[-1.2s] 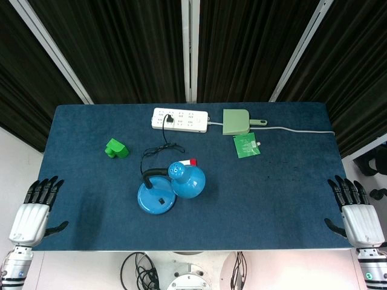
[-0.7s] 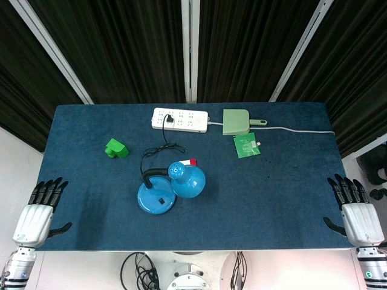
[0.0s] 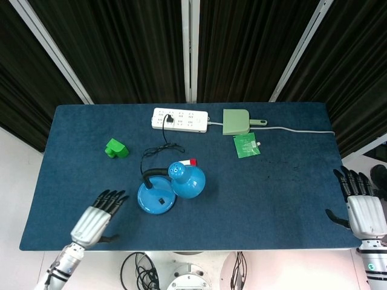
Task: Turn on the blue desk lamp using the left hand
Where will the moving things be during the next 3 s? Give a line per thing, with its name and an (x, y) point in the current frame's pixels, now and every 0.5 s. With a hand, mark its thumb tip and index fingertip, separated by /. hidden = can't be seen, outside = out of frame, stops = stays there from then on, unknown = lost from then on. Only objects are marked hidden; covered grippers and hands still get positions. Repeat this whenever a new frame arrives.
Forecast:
left robot hand: (119, 236)/(128, 196) (145, 238)/(162, 201) (156, 229)/(169, 201) (156, 228)/(169, 201) (152, 228)/(164, 201) (135, 226)/(144, 195) (79, 224)/(77, 182)

